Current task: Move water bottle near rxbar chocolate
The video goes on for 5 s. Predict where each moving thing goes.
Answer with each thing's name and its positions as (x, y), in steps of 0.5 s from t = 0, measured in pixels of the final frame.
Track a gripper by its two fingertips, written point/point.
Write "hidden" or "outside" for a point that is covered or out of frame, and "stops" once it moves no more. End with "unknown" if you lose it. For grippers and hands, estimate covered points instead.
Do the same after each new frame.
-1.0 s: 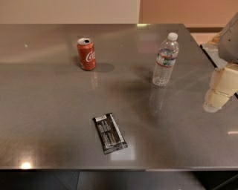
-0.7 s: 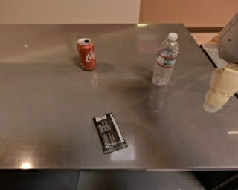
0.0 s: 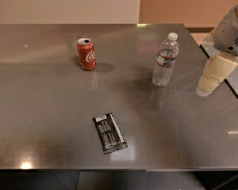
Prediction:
clear plastic water bottle: (165, 61) (165, 61) (165, 61) (165, 61) (165, 61) (165, 60) (165, 60) (165, 58) (164, 60) (154, 71) (145, 83)
robot gripper: (202, 93)/(206, 40) (196, 83)/(206, 37) (190, 76)/(205, 36) (182, 71)/(197, 36) (175, 67)/(188, 39) (168, 63)/(178, 43) (161, 60)/(167, 47) (161, 57)/(167, 45) (160, 58)/(165, 46) (152, 70)/(158, 55) (143, 84)/(149, 65)

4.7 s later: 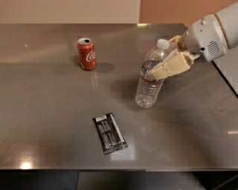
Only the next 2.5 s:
clear plastic water bottle: (151, 75) (142, 88) (138, 96) (135, 103) (134, 103) (136, 103)
robot gripper: (149, 74)/(155, 58) (140, 89)/(145, 69) (135, 99)/(140, 77) (132, 107)/(136, 83) (129, 108)/(132, 83) (134, 120)/(133, 74)

